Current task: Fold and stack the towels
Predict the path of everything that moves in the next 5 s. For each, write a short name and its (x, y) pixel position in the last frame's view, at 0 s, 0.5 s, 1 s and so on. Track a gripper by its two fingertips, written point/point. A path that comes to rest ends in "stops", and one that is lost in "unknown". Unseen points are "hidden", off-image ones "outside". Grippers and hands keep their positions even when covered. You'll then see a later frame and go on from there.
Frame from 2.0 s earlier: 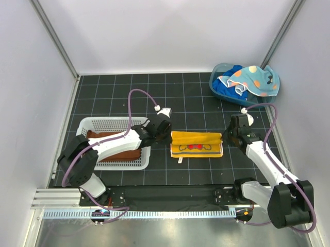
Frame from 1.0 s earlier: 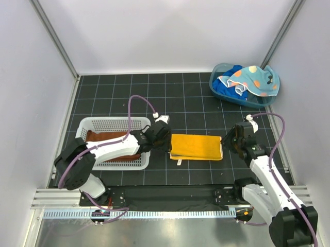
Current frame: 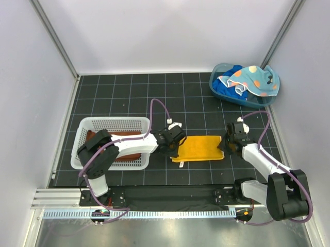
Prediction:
yellow towel: (197, 148) (199, 147) (200, 147) (202, 147) (203, 148) (204, 148) (204, 148) (203, 148) (202, 148) (199, 144) (193, 140)
robot's left gripper: (173, 155)/(176, 155) (164, 145)/(176, 146) (172, 150)/(182, 149) (181, 150)/(188, 149) (184, 150)/(192, 149) (165, 143)/(178, 143) (146, 132)/(159, 130) (132, 134)/(146, 132) (132, 145)/(145, 143) (134, 147)/(143, 145) (143, 148)/(149, 146)
robot's right gripper: (219, 147)/(221, 149) (219, 145)/(222, 147) (223, 144)/(225, 146) (223, 144)/(225, 146) (223, 141)/(229, 145) (206, 134)/(215, 137) (175, 143)/(186, 143) (176, 148)/(186, 147) (181, 147)/(182, 147) (182, 136)/(183, 136) (179, 130)/(180, 131)

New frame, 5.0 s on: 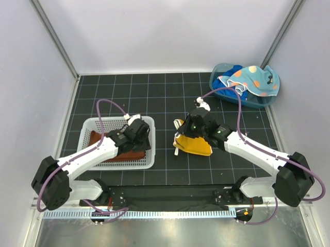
yellow towel: (192, 139) (179, 138) (154, 131) (144, 133) (133, 136) (127, 138) (125, 140) (124, 140) stops
robot's left gripper: (144, 148)/(150, 147) (133, 135)/(142, 132) (105, 117)/(115, 112) (98, 116)/(109, 110) (99, 120)/(110, 115) (100, 121)/(111, 116) (101, 121)/(112, 117) (103, 122)/(114, 117) (114, 109)/(124, 106) (150, 120)/(160, 119) (162, 136)/(171, 136)
robot's right gripper: (179, 130)/(180, 130) (168, 128)/(169, 128) (144, 122)/(145, 123) (123, 124)/(124, 124) (115, 130)/(117, 130) (109, 132)/(110, 133) (106, 132)/(107, 132) (101, 136)/(109, 137) (121, 121)/(134, 122) (189, 87)/(201, 93) (224, 85)/(236, 92)

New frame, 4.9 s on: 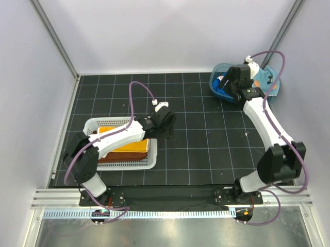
yellow towel: (124, 139) (115, 140) stops
polka dot towel: (253, 81) (253, 81) (253, 81) (249, 79) (244, 76) (215, 87) (196, 115) (192, 131) stops
white plastic basket: (118, 143) (109, 144) stops
brown towel: (118, 147) (109, 147) stops
robot's left gripper: (162, 135)/(171, 135) (157, 138)/(166, 138) (157, 136)/(166, 136) (158, 133)/(168, 133) (158, 128)/(168, 128) (151, 118)/(161, 116) (151, 123)/(160, 121) (167, 143)/(175, 144) (172, 148)/(182, 148) (178, 149)/(179, 149) (172, 150)/(172, 150)
robot's right gripper: (222, 85)/(234, 91) (227, 80)/(238, 86) (227, 75)/(235, 80) (231, 81)/(233, 82) (237, 71)/(237, 71) (219, 60)/(219, 60) (207, 109)/(207, 109) (213, 133)/(222, 137) (202, 146)/(209, 147) (198, 144)/(205, 146) (189, 151)/(199, 151)

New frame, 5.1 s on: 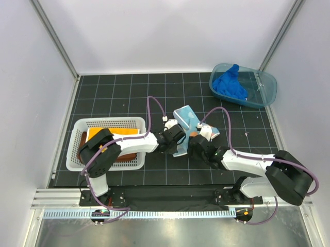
polka dot towel: (192, 131) (192, 131) (191, 131) (190, 131) (191, 129) (194, 127) (196, 127) (198, 128) (198, 128) (188, 118) (187, 111)
robot's left gripper: (172, 150)/(172, 150) (169, 150)/(169, 150) (167, 150)/(176, 151) (172, 149)/(181, 149) (175, 149)/(177, 149) (173, 140)/(173, 140) (163, 95)/(163, 95) (163, 85)/(163, 85) (163, 113)/(163, 113) (169, 88)/(169, 88) (160, 97)/(160, 97)
robot's right gripper: (188, 151)/(198, 151) (194, 151)/(194, 151) (193, 140)/(194, 140) (200, 132)/(200, 132) (202, 132)/(202, 132) (206, 126)/(206, 126) (214, 89)/(214, 89) (226, 83)/(226, 82) (215, 104)/(215, 104) (204, 86)/(204, 86) (218, 89)/(218, 89)

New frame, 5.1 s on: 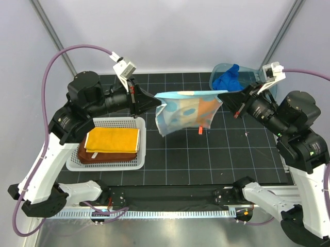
polka dot towel: (188, 110) (185, 127) (180, 126) (180, 125) (180, 131) (180, 137) (180, 140) stops
robot's left gripper: (161, 101)/(161, 101) (165, 88)/(165, 88) (166, 87)/(166, 87) (160, 92)/(160, 92) (160, 106)/(160, 106) (159, 118)/(159, 118) (159, 131)/(159, 131) (157, 135)/(157, 135) (156, 136)/(156, 136) (155, 142)/(161, 147) (155, 142)/(165, 146)
robot's right gripper: (219, 93)/(219, 93) (211, 88)/(211, 88) (195, 91)/(196, 91) (195, 91)/(195, 91) (199, 103)/(199, 103) (200, 120)/(200, 120) (201, 132)/(201, 132) (202, 137)/(202, 137) (201, 144)/(201, 144) (200, 150)/(204, 152) (202, 151)/(208, 153)

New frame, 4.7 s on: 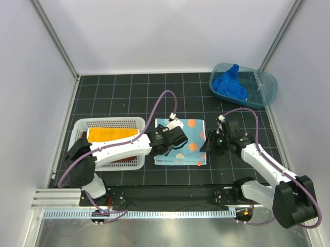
robot's left gripper: (154, 141)/(163, 147) (152, 146)/(161, 148) (153, 153)/(160, 153) (155, 155)/(158, 155) (157, 154)/(157, 154) (157, 155)/(157, 155) (158, 154)/(158, 154) stops
robot's right gripper: (200, 150)/(206, 152) (203, 152)/(209, 154) (204, 154)/(208, 155) (204, 154)/(209, 155) (204, 154)/(209, 155) (203, 155)/(208, 157) (204, 156)/(207, 157) (206, 157)/(206, 157) (206, 154)/(207, 154) (204, 157)/(209, 159) (206, 159)/(207, 159)

